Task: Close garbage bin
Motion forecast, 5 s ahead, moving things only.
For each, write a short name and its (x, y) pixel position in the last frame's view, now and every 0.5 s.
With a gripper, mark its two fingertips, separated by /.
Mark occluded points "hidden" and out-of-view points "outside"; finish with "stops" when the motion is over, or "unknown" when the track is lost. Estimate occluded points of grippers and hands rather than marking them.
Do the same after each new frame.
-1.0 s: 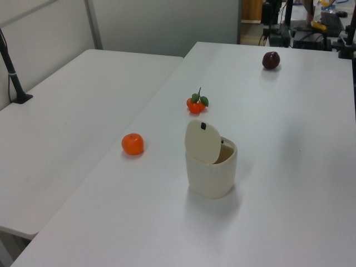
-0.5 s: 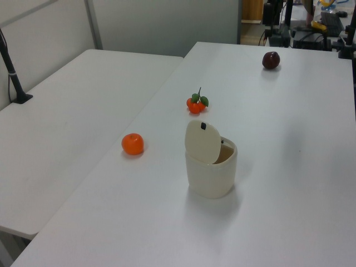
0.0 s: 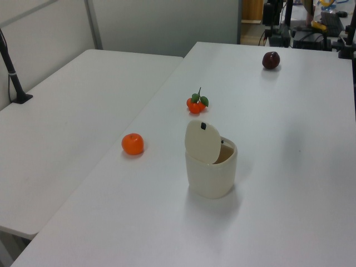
cream garbage bin lid: (203, 142) (203, 142) (203, 142) (203, 142) (203, 142) (203, 142) (203, 142) (205, 143) (209, 144) (211, 147) (211, 149)
gripper: (278, 27)/(271, 38) (275, 35)/(273, 38) (272, 39)/(272, 39) (245, 61)/(245, 61) (209, 90)/(209, 90) (199, 113)/(199, 113) (201, 123)/(201, 123) (205, 129)/(205, 129) (217, 128)/(217, 128) (222, 136)/(223, 136) (223, 141)/(223, 141)

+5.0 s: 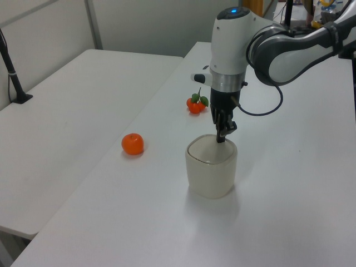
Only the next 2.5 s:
gripper: (223, 141)/(223, 141) (223, 141)/(223, 141) (229, 103)/(229, 104) (252, 55)/(252, 55) (272, 40)/(271, 42) (276, 31)/(270, 42)

